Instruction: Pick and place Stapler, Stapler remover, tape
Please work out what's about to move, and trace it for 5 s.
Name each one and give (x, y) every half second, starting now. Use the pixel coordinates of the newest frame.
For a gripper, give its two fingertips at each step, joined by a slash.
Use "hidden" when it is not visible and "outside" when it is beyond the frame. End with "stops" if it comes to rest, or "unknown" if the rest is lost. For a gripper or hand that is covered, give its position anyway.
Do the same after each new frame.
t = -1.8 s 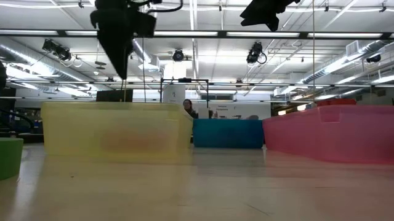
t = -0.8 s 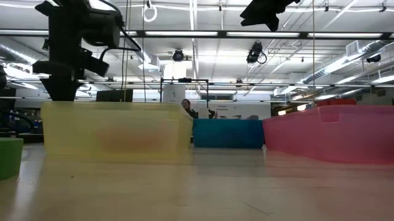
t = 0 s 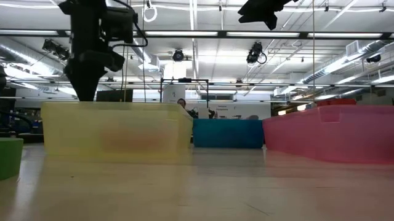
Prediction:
robot's left gripper: (84, 103)/(89, 102) (73, 110)/(82, 112) (65, 109)/(80, 113) (58, 115)/(75, 119) (60, 128)/(79, 132) (62, 136)/(81, 139) (68, 137)/(76, 138) (71, 135)/(77, 136) (95, 116)/(101, 116) (121, 89)/(125, 89) (162, 71)/(165, 69)

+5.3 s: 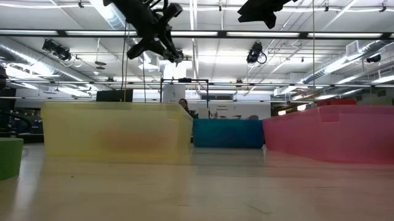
grey staple remover: (176, 58) (190, 53) (204, 47) (220, 33) (229, 22) (232, 13) stops
robot's left gripper: (174, 61)/(177, 58) (194, 66)/(197, 63) (204, 60)/(206, 56) (223, 32)/(225, 27) (232, 25)/(234, 20) (235, 12)/(236, 7) stops
robot's right gripper: (238, 15)/(239, 21) (238, 16)/(239, 22) (238, 16)/(239, 22) outside/(253, 1) outside outside outside/(246, 13) (242, 1)/(242, 22) (235, 8)/(236, 25) (236, 12)/(236, 21) (236, 14)/(236, 18)

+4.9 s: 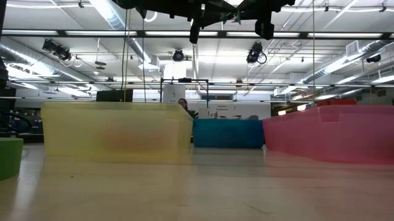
grey staple remover: (232, 14) (233, 15) (238, 19) (249, 20) (281, 19) hidden hidden hidden hidden hidden hidden
robot's left gripper: (234, 14)/(236, 10) (234, 15)/(236, 7) (229, 7)/outside (225, 2)/outside (224, 4)/outside (224, 4)/outside (224, 4)/outside (224, 4)/outside (222, 2)/outside (206, 23)/(209, 10) (176, 53)/(177, 42)
robot's right gripper: (236, 14)/(236, 18) (237, 14)/(237, 18) (243, 17)/(243, 21) (254, 19)/(254, 22) (284, 18)/(284, 21) (290, 30)/(289, 33) (325, 86)/(324, 89) (334, 95)/(331, 101) (299, 57)/(297, 69) (277, 5)/(274, 18) outside

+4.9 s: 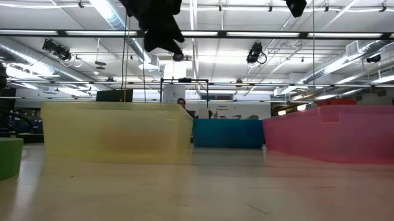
green tape roll: (5, 158) (5, 158) (5, 158) (5, 158) (5, 158) (5, 158) (5, 158) (2, 158) (6, 129) (38, 53) (96, 47)
robot's left gripper: (180, 52)/(182, 41) (150, 37)/(141, 19) outside (48, 40)/outside (43, 75)/outside (12, 134)/outside (10, 152)/outside outside (0, 140)/outside (69, 77)/(53, 70) (124, 69)/(117, 65)
robot's right gripper: outside outside outside outside outside outside/(266, 4) stops

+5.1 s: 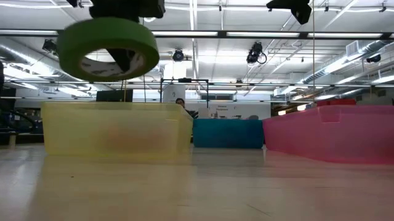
green tape roll: (108, 50) (137, 71) (137, 88) (138, 110) (138, 133) stops
robot's left gripper: (130, 72)/(125, 68) (146, 84)/(144, 82) (146, 100)/(144, 99) (149, 98)/(144, 94) (180, 54)/(179, 52) (189, 38)/(189, 37) stops
robot's right gripper: outside/(267, 7) outside/(267, 9) outside/(267, 9) outside/(267, 9) outside/(266, 9) outside outside (299, 15)/(299, 15) (308, 34)/(308, 34) (309, 50)/(309, 50) (305, 59)/(304, 59)

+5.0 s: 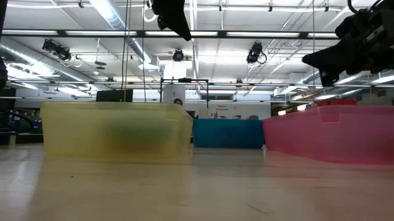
robot's left gripper: (188, 39)/(188, 39) (188, 39)/(188, 39) (191, 38)/(191, 37) (192, 37)/(192, 36) (192, 37)/(192, 36) (192, 37)/(192, 36) (192, 37)/(192, 36) (211, 32)/(211, 31) (197, 44)/(197, 44) (145, 56)/(145, 56) (110, 65)/(110, 65)
robot's right gripper: (305, 59)/(304, 59) (305, 60)/(304, 60) (308, 55)/(307, 56) (310, 45)/(309, 46) (313, 37)/(312, 38) (317, 27)/(316, 28) stops

